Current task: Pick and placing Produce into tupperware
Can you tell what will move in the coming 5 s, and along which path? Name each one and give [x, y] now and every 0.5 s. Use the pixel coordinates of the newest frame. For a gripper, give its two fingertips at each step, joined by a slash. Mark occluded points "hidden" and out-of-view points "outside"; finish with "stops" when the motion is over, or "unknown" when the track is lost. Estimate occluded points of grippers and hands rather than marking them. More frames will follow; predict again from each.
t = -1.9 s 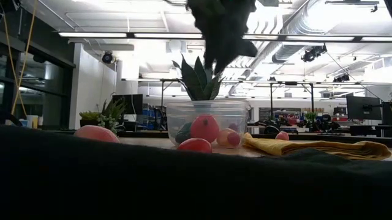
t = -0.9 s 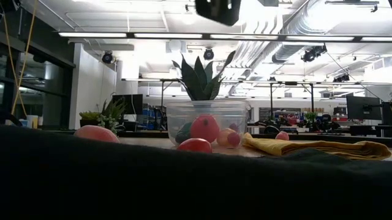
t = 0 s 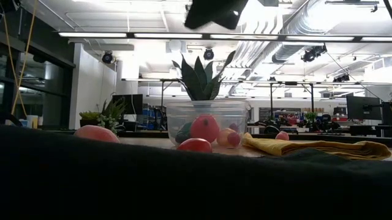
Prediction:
red oval tomato: [195, 149] [195, 149] [195, 149] [195, 149] [195, 149] [195, 149] [196, 150] [194, 122] [188, 74] [176, 27] [190, 17]
robot's right gripper: [193, 6]/[191, 30] [195, 71]/[192, 85] [201, 118]/[196, 125] [200, 135]/[195, 139] [201, 138]/[196, 141] [202, 159]/[197, 157] [205, 175]/[201, 170] [204, 162]/[202, 161] [200, 94]/[198, 99] [187, 47]/[188, 56] [189, 16]/[191, 23]

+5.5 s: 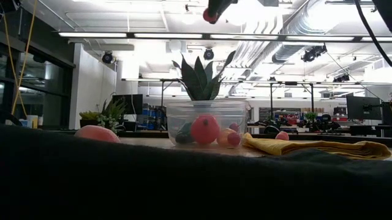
red oval tomato: [211, 15] [219, 22] [229, 37] [245, 69] [241, 82] [230, 89] [229, 107] [236, 129] [237, 132] stops
robot's left gripper: outside outside outside outside outside outside outside outside outside [46, 8]/outside [86, 13]/outside
robot's right gripper: [212, 20]/[213, 24] [219, 24]/[221, 27] [227, 37]/[228, 40] [249, 70]/[250, 74] [227, 79]/[229, 82] [222, 95]/[223, 97] [222, 99]/[224, 101] [222, 99]/[225, 102] [224, 77]/[227, 84] [230, 34]/[234, 47] [262, 47]/[268, 57]

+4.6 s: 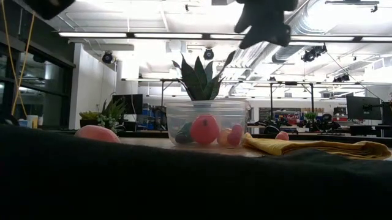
robot's left gripper: [55, 3]/outside [91, 24]/[65, 1] [114, 50]/[91, 29] [126, 65]/[88, 32] [122, 87]/[77, 59] [123, 106]/[74, 89] [131, 135]/[85, 128] [141, 133]/[101, 128] [146, 131]/[106, 127] [146, 135]/[103, 133] [141, 159]/[93, 161]
robot's right gripper: [235, 35]/[239, 49] [269, 48]/[275, 58] [301, 51]/[307, 59] [319, 38]/[326, 46] [330, 34]/[337, 43] [329, 33]/[336, 42] [328, 34]/[335, 43] stops

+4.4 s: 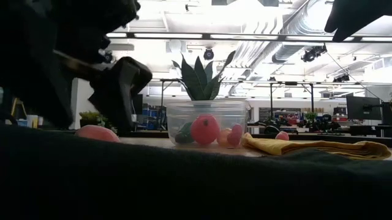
pink potato: [97, 138] [92, 140] [87, 141] [85, 133] [95, 87] [126, 28] [152, 31] [178, 34] [182, 47] [184, 73] [185, 92]
robot's left gripper: [147, 134]/[106, 133] [140, 155]/[93, 156] [140, 165]/[96, 168] [129, 168]/[99, 170] [138, 116]/[112, 111] [156, 56]/[140, 44] [168, 52]/[164, 42] [187, 44]/[190, 38] [183, 55]/[189, 50] [183, 75]/[189, 72] [188, 97]/[195, 95]
robot's right gripper: [328, 36]/[335, 44] [327, 36]/[334, 44] [327, 37]/[335, 44] [326, 37]/[334, 44] [327, 37]/[334, 45] [324, 37]/[332, 44] [324, 37]/[332, 44] [311, 44]/[319, 49] [300, 49]/[307, 52] [297, 25]/[303, 31] [294, 26]/[300, 31]

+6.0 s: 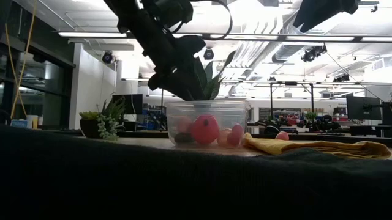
robot's left gripper: [191, 100]/[200, 96] [188, 79]/[191, 76] [173, 39]/[173, 39] outside outside outside outside outside outside outside outside
robot's right gripper: [295, 28]/[301, 32] [297, 29]/[303, 33] [298, 30]/[304, 34] [301, 31]/[306, 35] [303, 32]/[308, 36] [307, 33]/[311, 37] [314, 31]/[318, 36] stops

